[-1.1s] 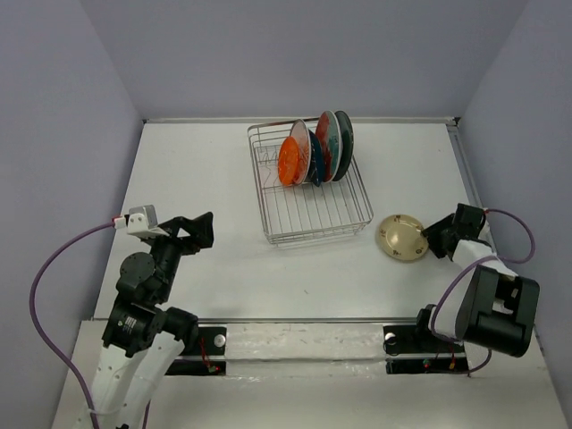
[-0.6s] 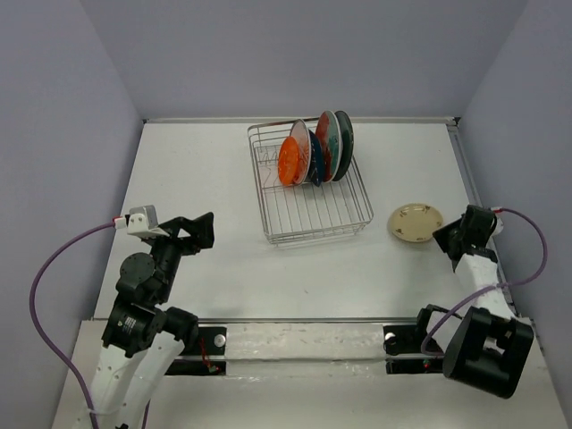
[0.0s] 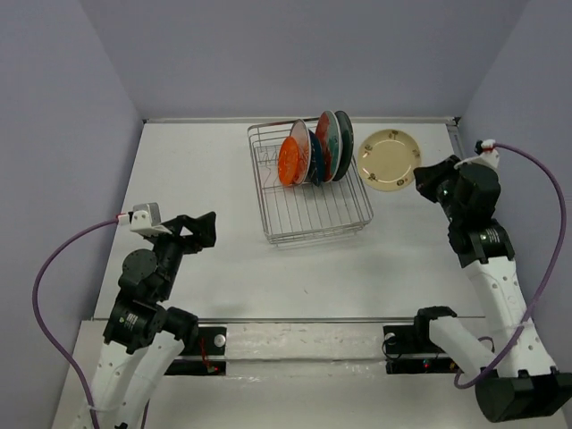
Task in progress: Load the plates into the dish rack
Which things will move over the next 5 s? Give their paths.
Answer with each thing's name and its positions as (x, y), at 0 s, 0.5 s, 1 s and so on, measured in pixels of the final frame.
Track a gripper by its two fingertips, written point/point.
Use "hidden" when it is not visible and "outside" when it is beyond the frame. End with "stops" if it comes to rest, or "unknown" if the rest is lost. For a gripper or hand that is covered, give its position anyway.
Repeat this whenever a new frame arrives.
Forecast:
cream patterned plate: (389, 160) (320, 143) (289, 147) hidden (280, 144) (277, 153) hidden hidden hidden (280, 163) (280, 163)
robot's right gripper: (420, 168)/(420, 168) (331, 131)/(331, 131) (307, 136)/(307, 136) (298, 143)/(298, 143) (294, 133)/(294, 133) (280, 144)/(280, 144) (287, 147)/(287, 147) (299, 144)/(299, 144) (279, 150)/(297, 146) (314, 144)/(350, 140) (401, 201)/(430, 209)

